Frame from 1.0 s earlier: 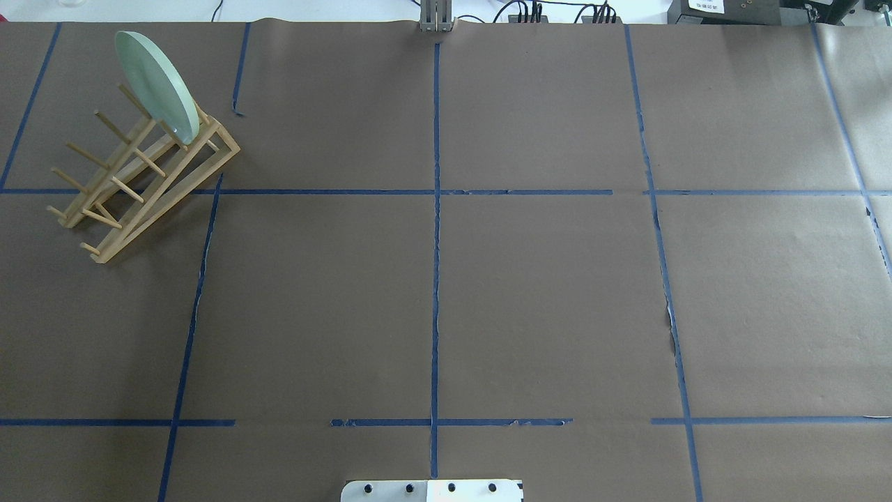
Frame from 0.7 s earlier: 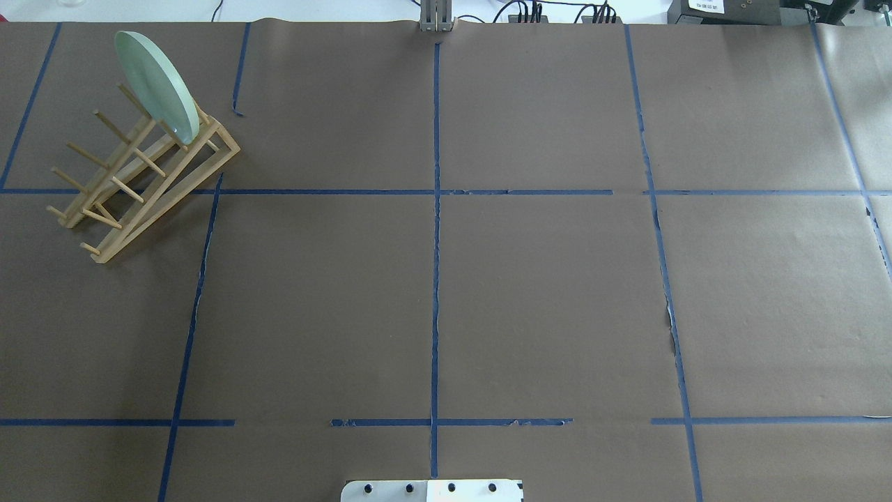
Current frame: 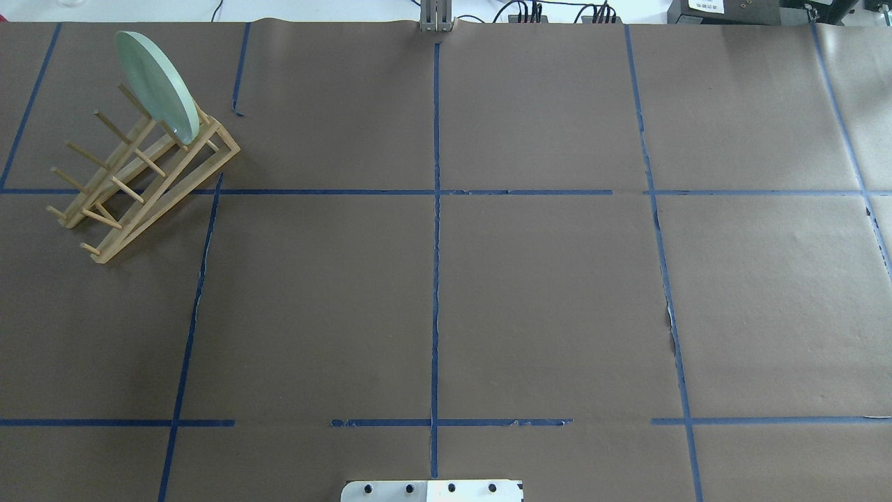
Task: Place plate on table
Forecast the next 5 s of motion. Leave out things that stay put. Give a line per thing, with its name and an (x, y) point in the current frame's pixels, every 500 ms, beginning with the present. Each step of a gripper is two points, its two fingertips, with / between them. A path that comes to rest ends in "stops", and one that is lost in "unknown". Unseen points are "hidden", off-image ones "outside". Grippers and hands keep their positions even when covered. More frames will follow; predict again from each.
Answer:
pale green plate: (158, 86) (158, 86) (158, 86) (158, 86) (158, 86) (157, 85) (153, 75) (174, 55) (254, 64) (316, 197) (310, 262)
black robot gripper: outside outside outside outside outside (138, 12)/(134, 43) (144, 20)/(139, 28) outside outside (347, 142)/(341, 149) (355, 234)/(350, 232)

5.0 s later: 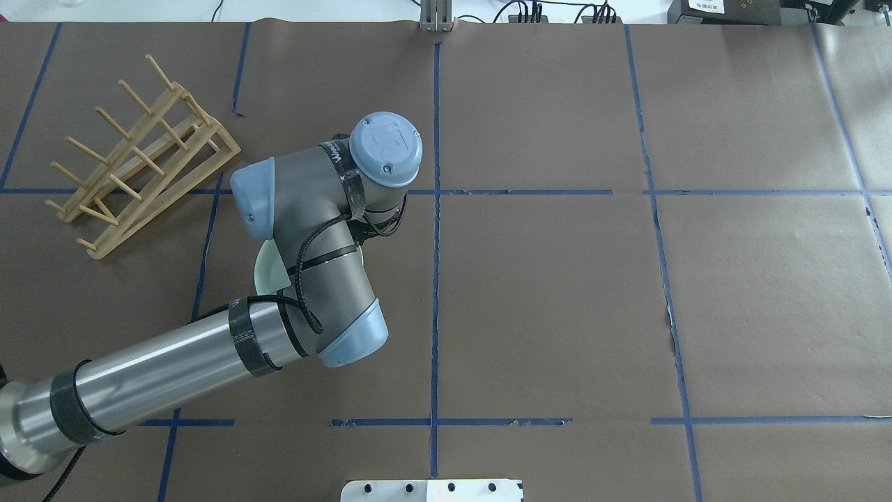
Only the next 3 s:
black robot gripper: (355, 243)/(351, 240) (354, 258)/(350, 253) (309, 175)/(246, 175) (74, 86)/(67, 79) outside outside outside

